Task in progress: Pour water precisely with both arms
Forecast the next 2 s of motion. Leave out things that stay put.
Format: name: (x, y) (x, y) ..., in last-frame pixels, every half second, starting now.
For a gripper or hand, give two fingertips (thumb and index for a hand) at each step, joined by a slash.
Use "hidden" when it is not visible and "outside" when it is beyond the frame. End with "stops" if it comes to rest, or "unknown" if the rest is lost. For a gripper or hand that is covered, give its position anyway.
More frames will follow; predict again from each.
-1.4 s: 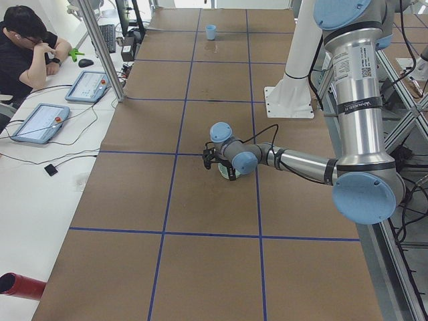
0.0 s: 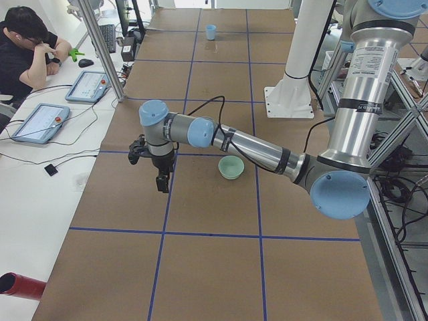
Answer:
human hand on the left: (45, 49)/(54, 51) (45, 49)/(54, 51) (45, 48)/(54, 50) (45, 44)/(53, 44) (45, 40)/(52, 39)
robot's left gripper: (167, 192)/(171, 173) (170, 224)/(172, 201) (174, 226)/(177, 202) stops

